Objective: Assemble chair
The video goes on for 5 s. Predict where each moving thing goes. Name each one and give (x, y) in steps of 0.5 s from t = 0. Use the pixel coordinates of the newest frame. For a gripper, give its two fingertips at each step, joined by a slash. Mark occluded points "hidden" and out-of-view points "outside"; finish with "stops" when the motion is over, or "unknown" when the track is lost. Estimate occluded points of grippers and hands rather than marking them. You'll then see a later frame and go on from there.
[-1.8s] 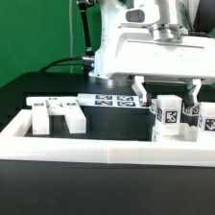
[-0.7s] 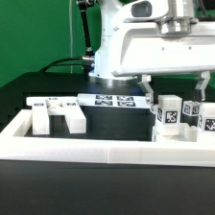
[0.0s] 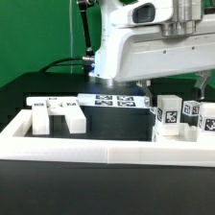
white chair leg: (169, 116) (169, 116) (169, 116) (172, 117) (174, 117) (177, 118) (179, 118) stops
white chair leg: (209, 124) (209, 124) (209, 124) (211, 124) (213, 124) stops
white chair seat: (184, 136) (184, 136) (184, 136) (187, 136) (190, 136) (193, 136) stops
gripper: (155, 105)/(192, 99) (152, 108)/(189, 103) (160, 111)/(177, 108) (162, 110)/(179, 108) (167, 110)/(185, 110) (170, 110)/(185, 112) (172, 110)/(185, 112) (162, 105)/(199, 108) (159, 106)/(201, 106) (161, 109)/(199, 107) (171, 108)/(189, 108)

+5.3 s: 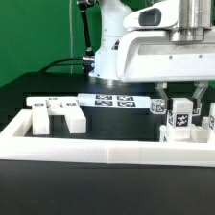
gripper: (171, 108)/(189, 108) (170, 108)/(188, 109) (171, 107)/(186, 109) (176, 107)/(184, 110) (177, 107)/(184, 110) (166, 106)/(197, 111) (160, 107)/(200, 110) (158, 109)/(200, 110) (164, 110)/(188, 110) (168, 110)/(186, 111) (170, 110)/(186, 112)

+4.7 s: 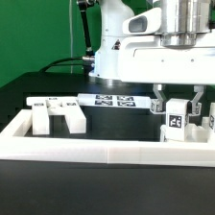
gripper: (170, 110)/(188, 111) (171, 110)/(186, 112) (176, 110)/(185, 112) (179, 110)/(183, 112) (175, 108)/(186, 113) (162, 107)/(196, 111) (157, 108)/(198, 110) (156, 110)/(196, 111) (166, 110)/(186, 111) (168, 110)/(186, 112) (168, 110)/(182, 112)

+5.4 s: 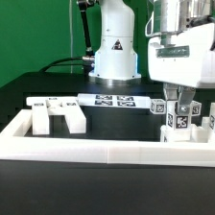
white chair leg: (179, 121) (179, 122) (179, 122) (179, 122) (179, 122) (179, 121) (178, 121) (177, 121) (176, 120) (173, 120) (172, 120)
white chair seat: (193, 136) (193, 137) (193, 137) (193, 137) (193, 137) (193, 136) (193, 136) (192, 135) (191, 135) (189, 136) (188, 136)
gripper: (172, 109)/(181, 112) (177, 109)/(180, 112) (170, 107)/(190, 112) (160, 108)/(198, 112) (158, 109)/(199, 111) (166, 109)/(190, 111) (169, 109)/(187, 111) (171, 108)/(184, 110) (176, 107)/(182, 109) (176, 106)/(177, 109) (168, 103)/(185, 109)

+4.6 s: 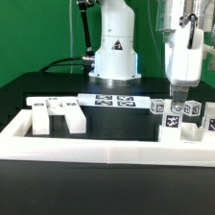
gripper: (175, 106)/(178, 110) (165, 103)/(187, 109) (163, 94)/(193, 97) (168, 87)/(199, 90) (167, 85)/(203, 86) (160, 83)/(197, 84) (150, 85)/(190, 87) (150, 86)/(189, 88) (154, 97)/(192, 100) (145, 98)/(183, 101) (149, 114)/(185, 117)

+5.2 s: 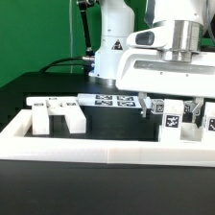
white chair leg: (172, 120) (173, 120) (173, 120) (169, 114) (163, 106) (156, 96) (155, 103) (148, 107) (136, 118) (129, 124) (125, 128)
white chair leg: (213, 124) (213, 124) (213, 124) (209, 118) (204, 110) (198, 99) (196, 106) (189, 110) (175, 123) (165, 129) (160, 132)
white chair seat: (188, 136) (189, 136) (189, 136) (184, 131) (178, 125) (173, 114) (172, 114) (167, 108) (156, 112) (151, 114) (148, 116)
gripper: (151, 117)/(186, 120) (152, 127)/(187, 130) (149, 131)/(183, 134) (157, 131)/(175, 133) (150, 121)/(168, 123) (142, 103)/(160, 105) (144, 102)/(162, 103) (141, 93)/(159, 94) (132, 96)/(149, 98) (125, 95)/(141, 98) (116, 96)/(146, 102)

